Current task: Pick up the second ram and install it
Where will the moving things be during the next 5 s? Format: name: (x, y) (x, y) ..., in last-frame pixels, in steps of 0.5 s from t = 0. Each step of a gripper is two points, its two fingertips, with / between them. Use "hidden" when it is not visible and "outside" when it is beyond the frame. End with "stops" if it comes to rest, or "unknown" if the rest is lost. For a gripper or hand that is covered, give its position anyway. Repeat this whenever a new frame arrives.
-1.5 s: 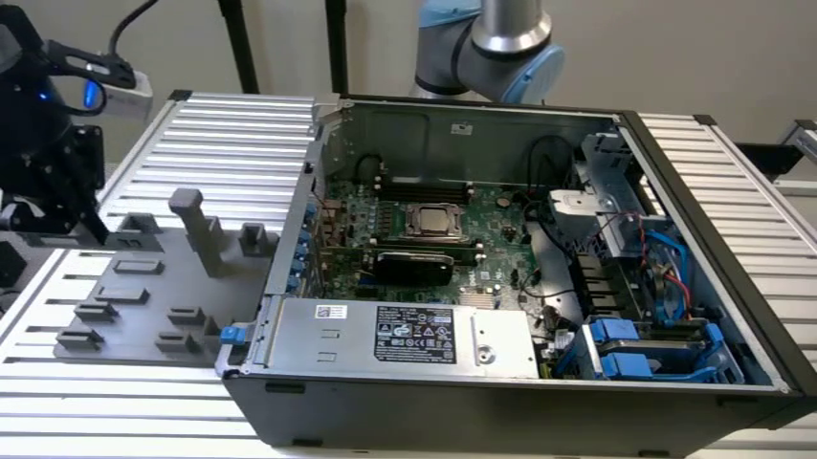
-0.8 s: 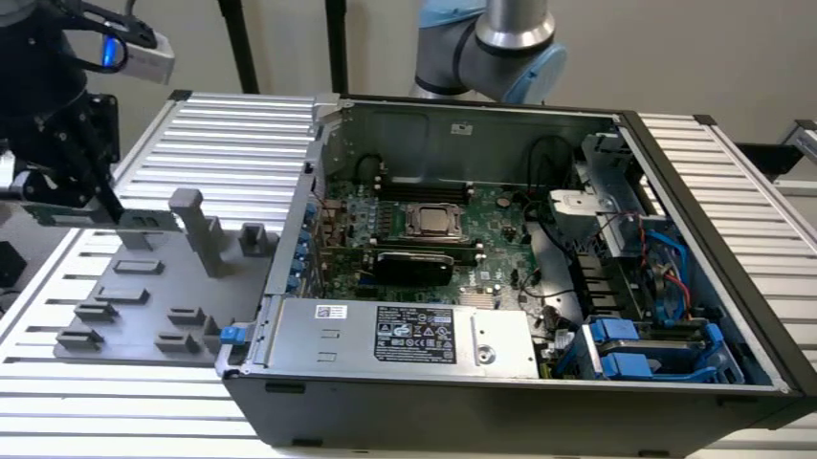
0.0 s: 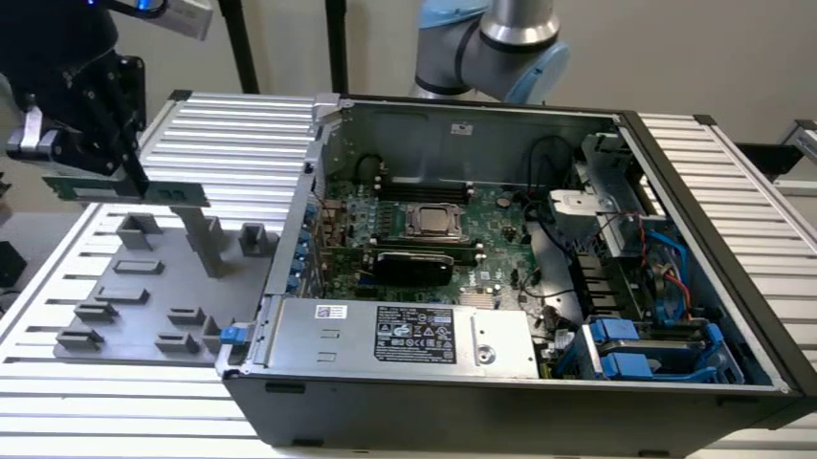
green RAM stick: (126, 193) (150, 188) (173, 184) (197, 180) (220, 176) (242, 171) (264, 166) (287, 160) (310, 156) (333, 153) (358, 152)
gripper: (170, 195)/(170, 195) (199, 186)/(199, 186) (225, 181)/(225, 181) (249, 175)/(249, 175) (271, 170)/(271, 170) (290, 163)/(290, 163) (308, 156)/(308, 156) (327, 149)/(327, 149) (346, 142)/(346, 142) (367, 137)/(367, 137) (387, 134)/(387, 134)

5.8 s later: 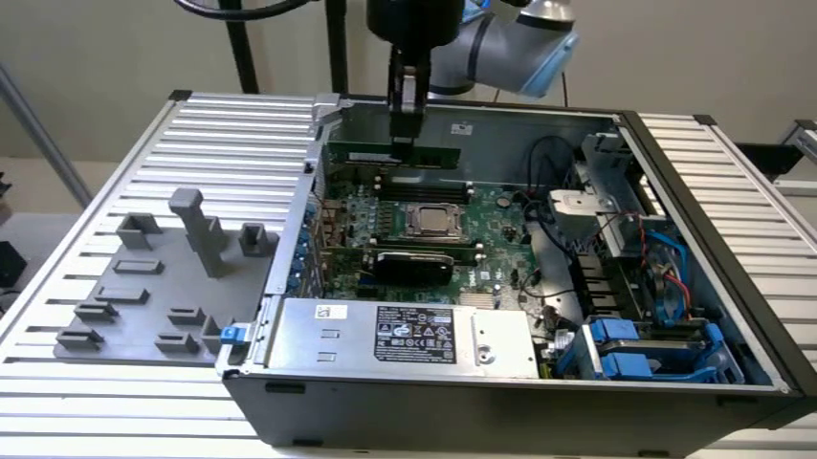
green RAM stick: (394, 154) (415, 158) (428, 162) (430, 164) (432, 166) (434, 169) stops
gripper: (417, 134)/(417, 134) (434, 136)/(434, 136) (449, 138)/(449, 138) (449, 140)/(449, 140) (446, 142)/(446, 142) (443, 144)/(443, 144) stops

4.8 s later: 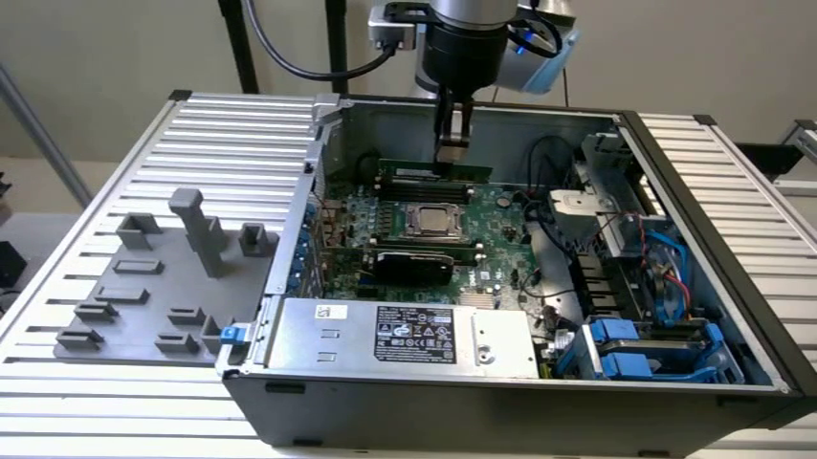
green RAM stick: (435, 171) (434, 176) (434, 181) (433, 188) (433, 195) (432, 200) (432, 206) (432, 211) (431, 217) (431, 223) (430, 229)
gripper: (441, 147)/(441, 147) (440, 151)/(440, 151) (439, 156)/(439, 156) (438, 162)/(438, 162) (437, 169)/(437, 169) (437, 176)/(437, 176) (437, 181)/(437, 181) (437, 186)/(437, 186) (436, 191)/(436, 191) (435, 196)/(435, 196) (433, 200)/(433, 200)

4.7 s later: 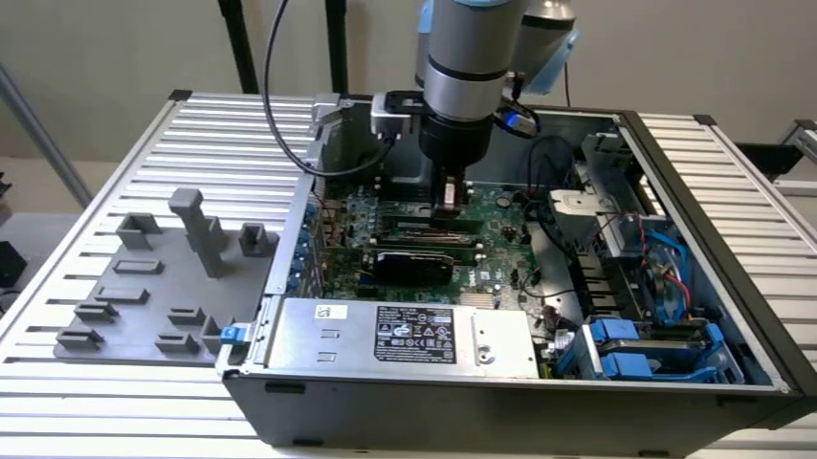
green RAM stick: (430, 226) (429, 231) (429, 235) (428, 237) stops

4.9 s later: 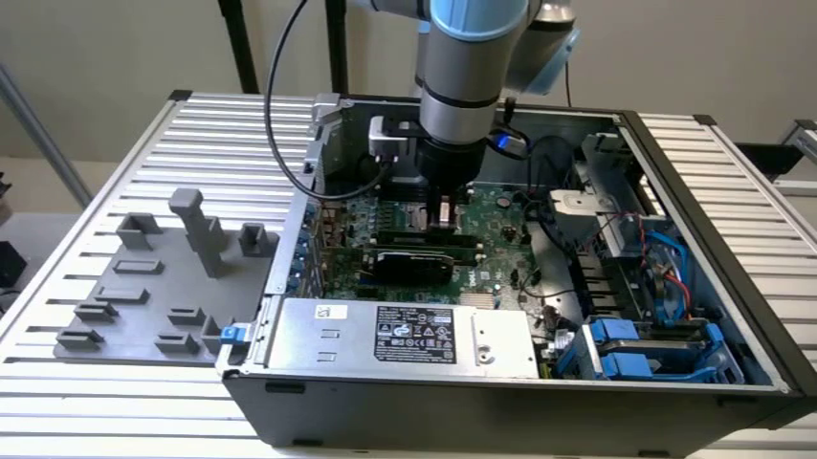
gripper: (429, 212)/(429, 212) (429, 213)/(429, 213) (424, 187)/(438, 230) (424, 185)/(438, 229) (426, 177)/(441, 221) (432, 200)/(432, 200) (432, 200)/(432, 200) (432, 200)/(432, 200) (432, 200)/(432, 200) (431, 202)/(431, 202) (429, 206)/(429, 206)

